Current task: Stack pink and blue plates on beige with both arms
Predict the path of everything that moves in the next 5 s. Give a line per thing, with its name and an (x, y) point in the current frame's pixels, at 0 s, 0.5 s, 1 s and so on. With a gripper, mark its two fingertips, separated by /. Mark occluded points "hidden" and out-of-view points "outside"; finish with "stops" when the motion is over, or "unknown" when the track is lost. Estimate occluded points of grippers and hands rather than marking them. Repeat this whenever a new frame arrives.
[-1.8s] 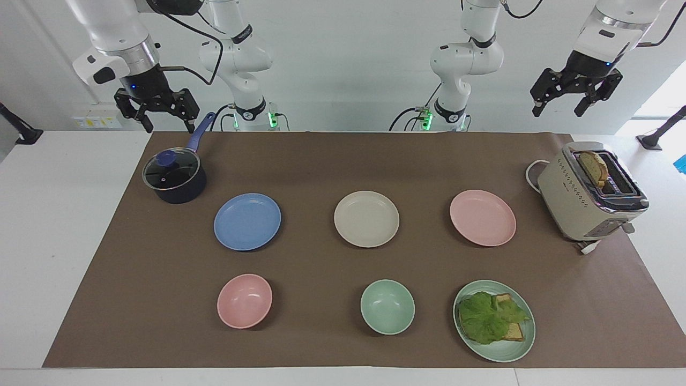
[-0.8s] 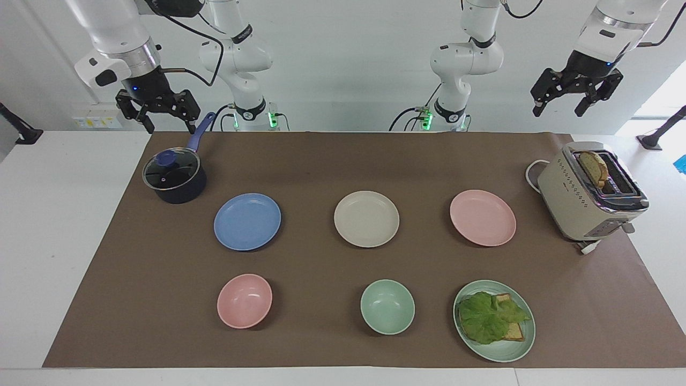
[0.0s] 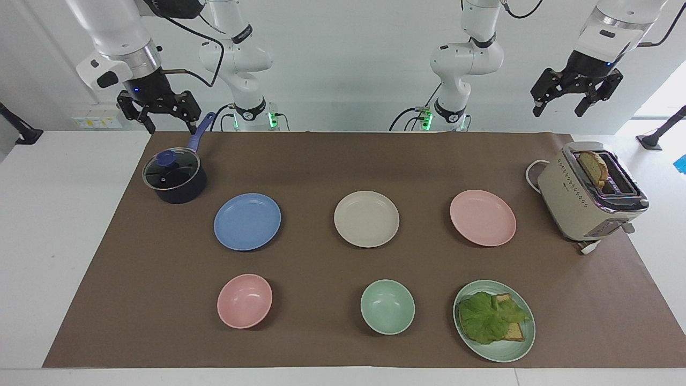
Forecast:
pink plate: (482, 218) (482, 218) (482, 218) (482, 218) (482, 218) (482, 218) (482, 218) (482, 218) (482, 218) (480, 219) (440, 213)
robot's left gripper: (539, 113)/(578, 112) (539, 113)/(578, 113) (536, 116)/(575, 115) (534, 139)/(570, 137) (531, 166)/(564, 163) (517, 189)/(547, 186) (503, 211)/(530, 208) (494, 213)/(519, 210) (503, 215)/(511, 213) (510, 212)/(512, 211) (477, 210)/(479, 210)
robot's right gripper: (154, 131)/(192, 131) (154, 131)/(192, 131) (154, 131)/(192, 131) (154, 131)/(192, 132) (155, 135)/(193, 136) (166, 159)/(203, 159) (170, 166)/(206, 167) (173, 178)/(208, 179) (178, 194)/(212, 194) (186, 212)/(218, 212) (202, 222)/(232, 221)

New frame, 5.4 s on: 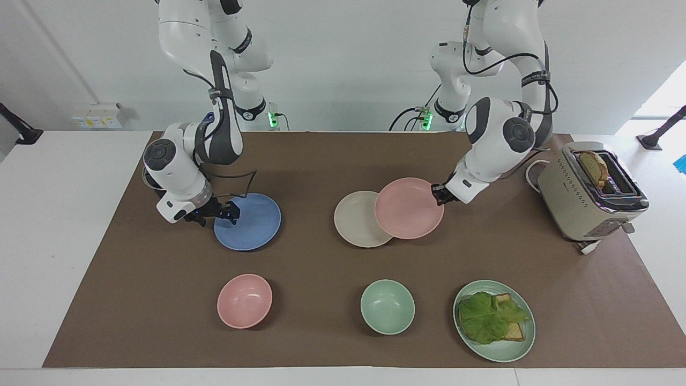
pink plate: (409, 208) (377, 197) (370, 205) (367, 217) stops
blue plate: (248, 221) (248, 221) (252, 225) (250, 226) (247, 219) (253, 194) (289, 189) (339, 197) (362, 209) (365, 214) (366, 216)
robot's left gripper: (439, 204)/(441, 204) (408, 196)/(410, 196) (400, 203)/(402, 203) (393, 203)/(410, 205) (411, 211)/(439, 212) (482, 216)/(513, 215) (521, 192)/(556, 191) (534, 170)/(571, 168) stops
robot's right gripper: (204, 224)/(233, 222) (210, 226)/(230, 225) (219, 226)/(222, 226) (216, 227)/(218, 226) (211, 216)/(213, 216) (210, 190)/(212, 190) (253, 182)/(255, 182) (304, 195)/(306, 195) (329, 210)/(330, 209) (332, 214)/(333, 214) (332, 215)/(334, 215)

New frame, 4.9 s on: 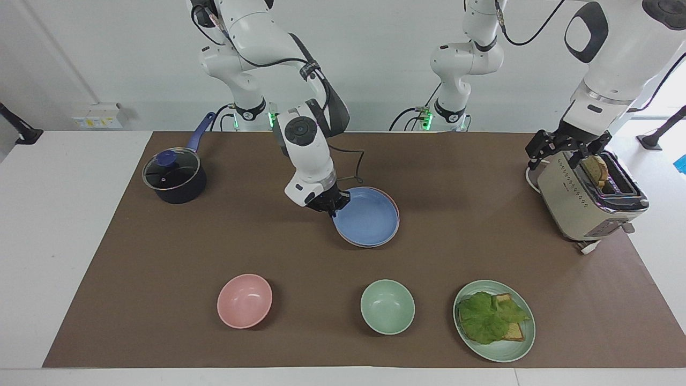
robot's right gripper: (332, 215)/(333, 215) (333, 215)/(337, 214) (317, 220)/(340, 218) (265, 219)/(298, 219) (241, 195)/(277, 197) (209, 153)/(247, 157) (164, 132)/(201, 139) (143, 130)/(181, 136) (152, 131)/(190, 135) (149, 122)/(187, 125) (148, 122)/(186, 125)

